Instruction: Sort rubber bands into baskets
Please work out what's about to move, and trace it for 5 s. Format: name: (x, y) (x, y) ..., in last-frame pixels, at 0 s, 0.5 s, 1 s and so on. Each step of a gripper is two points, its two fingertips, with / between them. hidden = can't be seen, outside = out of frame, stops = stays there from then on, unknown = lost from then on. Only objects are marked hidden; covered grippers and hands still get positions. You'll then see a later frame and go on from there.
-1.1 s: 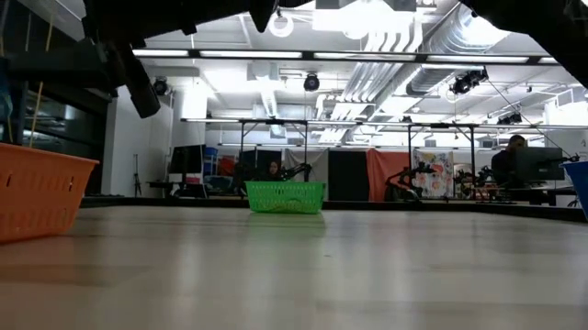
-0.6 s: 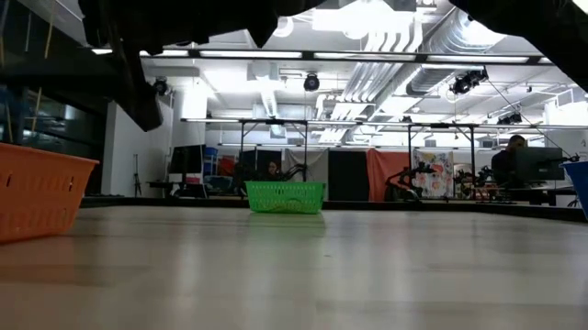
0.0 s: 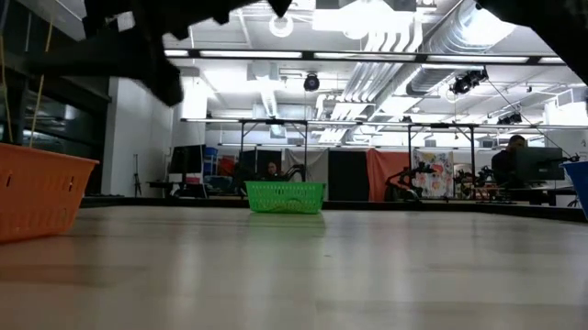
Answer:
robot's left gripper: (167, 3)/outside (166, 4)/outside (182, 33)/(182, 27) (164, 54)/(164, 54) (154, 92)/(154, 92) (149, 108)/(149, 108) stops
robot's right gripper: outside/(27, 66) (140, 64)/(156, 104) (303, 103)/(301, 111) (410, 52)/(410, 52) (433, 6)/(433, 6) (448, 52)/(448, 52) (456, 63)/(456, 63) (456, 114)/(456, 114) (461, 111)/(461, 111) (476, 65)/(476, 65) (476, 76)/(476, 76)

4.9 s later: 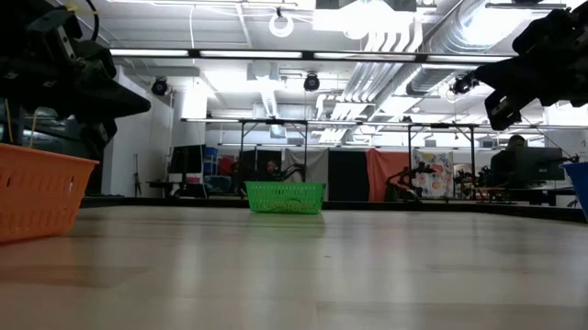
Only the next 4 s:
robot's left gripper: (148, 109)/(148, 109) (150, 64)/(150, 64) (143, 71)/(143, 71) stops

